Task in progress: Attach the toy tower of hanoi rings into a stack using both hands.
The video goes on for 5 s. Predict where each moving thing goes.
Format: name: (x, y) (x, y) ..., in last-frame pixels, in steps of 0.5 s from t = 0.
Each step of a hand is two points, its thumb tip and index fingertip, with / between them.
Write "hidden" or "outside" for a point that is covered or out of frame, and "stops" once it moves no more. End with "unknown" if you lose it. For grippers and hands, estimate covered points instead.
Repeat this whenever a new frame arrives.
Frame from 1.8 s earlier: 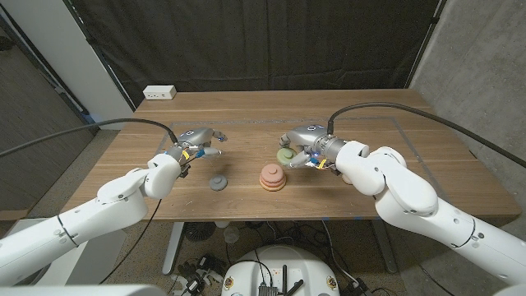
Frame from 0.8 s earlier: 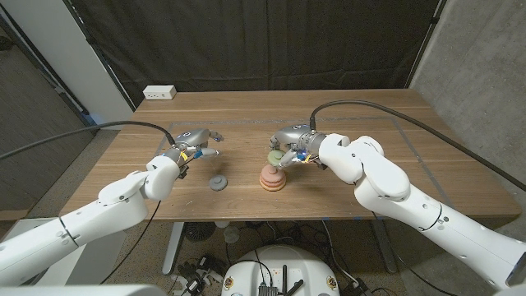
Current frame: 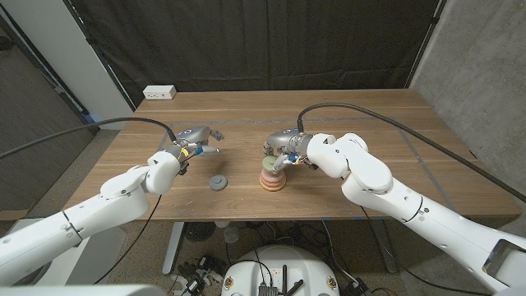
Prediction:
left robot hand: (219, 150)/(223, 137) (219, 150)/(224, 136) (219, 150)/(223, 137) (219, 151)/(224, 138) (220, 151)/(225, 138) (221, 151)/(225, 138) (220, 150)/(225, 137) (220, 149)/(224, 136) (220, 147)/(223, 134) (220, 143)/(221, 130) (221, 139)/(222, 126)
right robot hand: (274, 172)/(266, 154) (274, 174)/(265, 157) (274, 176)/(266, 159) (275, 176)/(266, 161) (275, 177)/(266, 161) (278, 176)/(268, 160) (279, 175)/(270, 157) (282, 172)/(273, 155) (289, 167)/(282, 150) (300, 160)/(295, 142) (314, 153)/(309, 135)

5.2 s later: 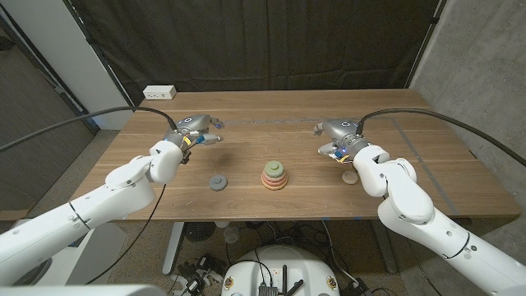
left robot hand: (222, 138)/(222, 125) (223, 137)/(224, 124) (225, 139)/(227, 125) (227, 141)/(229, 125) (228, 142)/(231, 126) (225, 148)/(229, 131) (219, 155)/(225, 136) (213, 163)/(223, 143) (208, 171)/(221, 149) (208, 178)/(221, 155) (210, 185)/(223, 161)
right robot hand: (319, 151)/(315, 132) (331, 149)/(328, 130) (336, 150)/(333, 130) (340, 150)/(338, 131) (344, 151)/(344, 132) (342, 151)/(340, 131) (340, 151)/(339, 132) (338, 151)/(337, 132) stops

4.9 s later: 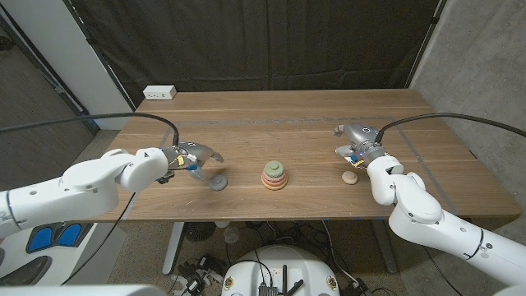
blue-gray ring: (218, 183) (218, 183) (218, 183) (218, 183) (218, 183) (218, 183) (218, 183) (217, 183) (215, 182) (212, 176) (209, 170)
left robot hand: (210, 184)/(223, 160) (211, 187)/(224, 165) (213, 190)/(225, 169) (215, 193)/(226, 174) (216, 192)/(227, 174) (216, 192)/(226, 175) (216, 192)/(227, 176) (215, 193)/(225, 176) (212, 190)/(222, 174) (209, 183)/(220, 168) (205, 177)/(217, 163)

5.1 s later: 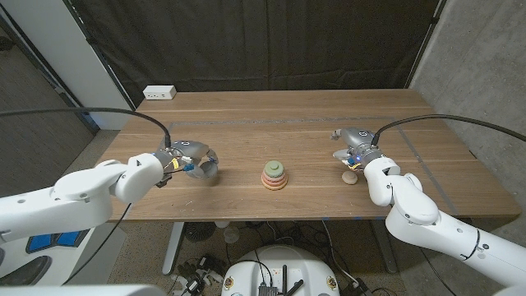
blue-gray ring: (209, 169) (210, 163) (216, 158) (222, 155) (230, 153) (239, 151) (248, 151) (257, 151) (263, 154) (268, 158) (272, 160)
left robot hand: (205, 176)/(217, 162) (206, 170)/(219, 155) (211, 167)/(225, 151) (217, 164)/(231, 148) (225, 162)/(240, 147) (233, 160)/(249, 145) (242, 159)/(258, 145) (251, 159)/(267, 146) (256, 161)/(273, 149) (261, 163)/(278, 153) (265, 166)/(282, 156)

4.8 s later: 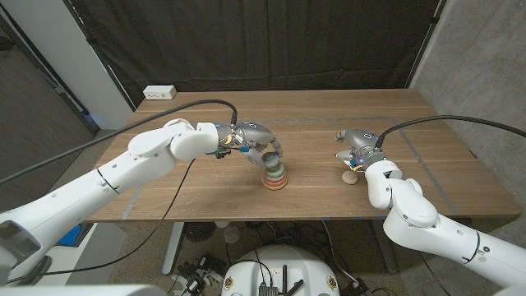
left robot hand: (264, 164)/(280, 155) (266, 168)/(284, 157) (268, 169)/(285, 159) (268, 170)/(286, 160) (269, 171)/(287, 159) (269, 171)/(288, 159) (262, 164)/(282, 149) (257, 158)/(274, 140) (252, 154)/(267, 136) (246, 151)/(258, 133) (240, 149)/(249, 132)

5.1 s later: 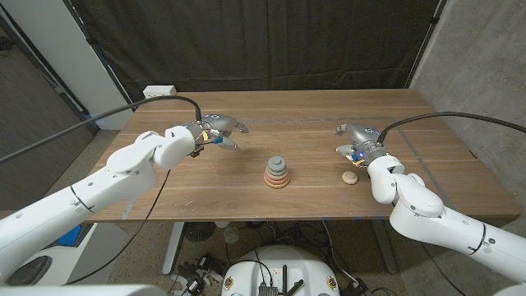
left robot hand: (238, 149)/(247, 132) (229, 148)/(238, 132) (228, 149)/(235, 133) (228, 150)/(233, 134) (227, 151)/(232, 135) (226, 149)/(231, 133) stops
right robot hand: (336, 150)/(336, 132) (335, 150)/(334, 132) (336, 152)/(334, 134) (336, 153)/(334, 135) (338, 156)/(336, 136) (344, 161)/(341, 141) (349, 166)/(347, 145) (353, 171)/(351, 149) (349, 175)/(351, 153) (348, 179)/(349, 157) (348, 181)/(350, 161)

